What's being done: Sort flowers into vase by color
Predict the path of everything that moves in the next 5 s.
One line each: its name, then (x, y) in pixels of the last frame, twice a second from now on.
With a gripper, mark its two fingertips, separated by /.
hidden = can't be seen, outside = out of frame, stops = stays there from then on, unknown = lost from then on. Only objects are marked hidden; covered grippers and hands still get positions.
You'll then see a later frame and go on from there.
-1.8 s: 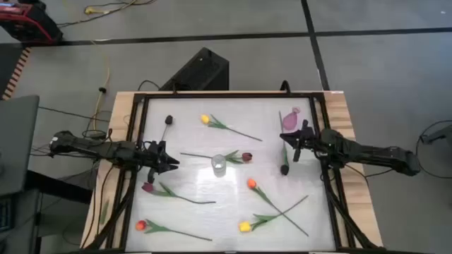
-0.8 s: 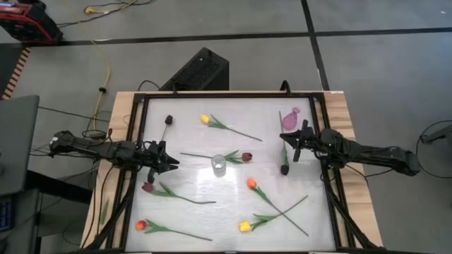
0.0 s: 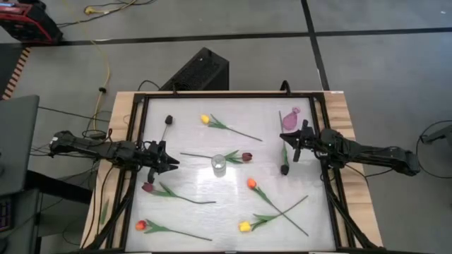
black tulip with leaves: (284, 147) (284, 147) (284, 147) (284, 147) (284, 147) (284, 147) (284, 147) (284, 147) (284, 145) (284, 132) (284, 119)
robot's left gripper: (179, 164)/(178, 168) (179, 164)/(178, 168) (180, 154)/(180, 157) (180, 147)/(181, 151) (188, 146)/(189, 151) (198, 134)/(200, 138) stops
robot's right gripper: (280, 136)/(280, 135) (280, 136)/(280, 135) (280, 136)/(280, 135) (281, 130)/(282, 129) (277, 127)/(278, 126) (280, 131)/(279, 130) (283, 138)/(281, 137) (288, 143)/(281, 139) (284, 147)/(282, 146) (269, 149)/(268, 149) (258, 139)/(258, 138)

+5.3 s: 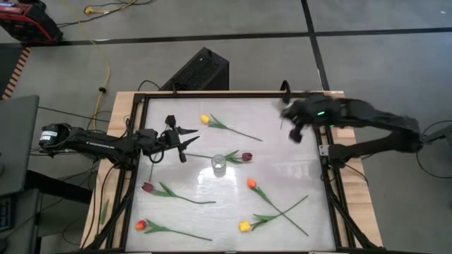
black tulip with leaves: (284, 110) (324, 85) (331, 82) (326, 87) (320, 94) (316, 102) (313, 107) stops
robot's left gripper: (198, 131)/(200, 136) (198, 131)/(200, 136) (198, 131)/(199, 136) (198, 129)/(199, 134) (198, 129)/(199, 134) (198, 129)/(199, 134) (198, 129)/(199, 134) (198, 130)/(199, 134) (198, 130)/(199, 134) (194, 126)/(196, 129) (177, 124)/(181, 126)
robot's right gripper: (282, 115)/(282, 115) (317, 90)/(317, 90) (324, 86)/(324, 86) (322, 91)/(323, 91) (315, 99)/(316, 98) (312, 112)/(320, 108) (311, 113)/(324, 106) (312, 120)/(321, 114) (306, 143)/(311, 136) (298, 167)/(303, 155) (273, 183)/(275, 167)

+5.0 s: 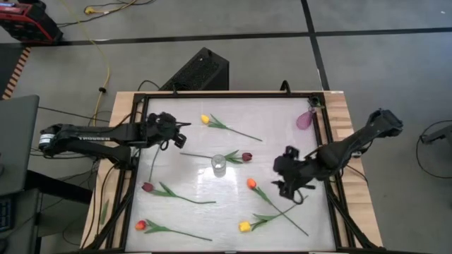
black tulip with bare stem: (160, 147) (160, 147) (160, 147) (168, 145) (181, 143) (205, 137) (213, 138) (222, 149) (225, 152) (225, 158) (255, 154)
robot's left gripper: (177, 124)/(181, 126) (163, 133)/(167, 135) (160, 132)/(166, 136) (166, 135)/(168, 136) (192, 130)/(192, 130) (212, 128)/(212, 128) (214, 130)/(214, 130) (228, 148)/(228, 148) (230, 148)/(230, 148) (229, 150)/(227, 155) (217, 141)/(215, 149)
robot's right gripper: (273, 183)/(275, 167) (259, 196)/(259, 180) (258, 196)/(258, 181) (261, 202)/(260, 186) (260, 198)/(261, 183) (244, 176)/(247, 161) (234, 153)/(237, 137) (220, 162)/(221, 146) (221, 163)/(222, 153) (223, 162)/(223, 162) (252, 164)/(252, 163)

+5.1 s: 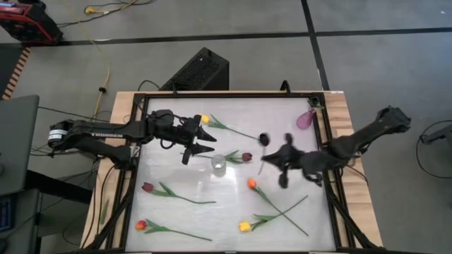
black tulip with bare stem: (263, 152) (294, 123) (339, 70) (340, 65) (334, 66) (338, 64) (337, 67) (334, 69) (328, 78) (320, 89) (317, 94)
robot's right gripper: (262, 157)/(262, 157) (291, 127)/(291, 127) (332, 68)/(333, 68) (330, 77)/(330, 77) (326, 77)/(326, 77) (331, 72)/(332, 72) (329, 78)/(329, 78) (329, 80)/(329, 80) (324, 90)/(324, 90) (317, 94)/(319, 94) (320, 98)/(324, 97)

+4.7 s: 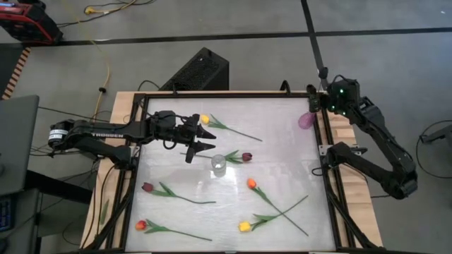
dark red tulip: (221, 157) (221, 157) (221, 157) (221, 157) (221, 157) (221, 157) (221, 157) (221, 156) (227, 145) (237, 133) (241, 147)
robot's left gripper: (216, 138)/(215, 146) (216, 138)/(215, 146) (216, 138)/(215, 146) (215, 147)/(213, 155) (207, 143)/(207, 151) (200, 150)/(201, 157) (204, 153)/(204, 160) (202, 155)/(202, 159) (208, 151)/(208, 151) (218, 142)/(218, 142) (219, 163)/(219, 163)
robot's right gripper: (317, 96)/(321, 95) (321, 103)/(325, 102) (310, 125)/(315, 123) (306, 140)/(310, 137) (294, 154)/(296, 151) (281, 177)/(282, 171) (273, 192)/(274, 186) (270, 195)/(271, 188) (268, 193)/(269, 187) (252, 176)/(254, 169) (231, 169)/(232, 160)

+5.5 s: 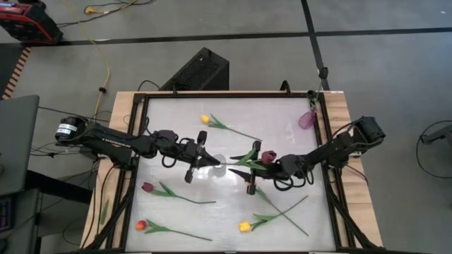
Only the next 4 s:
dark red tulip: (244, 162) (244, 158) (244, 157) (255, 151) (293, 130) (316, 113) (338, 96) (346, 89) (347, 90)
robot's left gripper: (220, 164)/(220, 164) (220, 160)/(220, 160) (220, 160)/(220, 160) (218, 155)/(217, 160) (217, 151)/(216, 159) (217, 149)/(217, 157) (217, 147)/(217, 155) stops
robot's right gripper: (228, 168)/(230, 158) (228, 166)/(229, 158) (229, 159)/(229, 157) (241, 155)/(241, 155) (285, 139)/(285, 139) (314, 120)/(315, 120) (332, 100)/(332, 100) (336, 93)/(336, 93) (337, 95)/(337, 95)

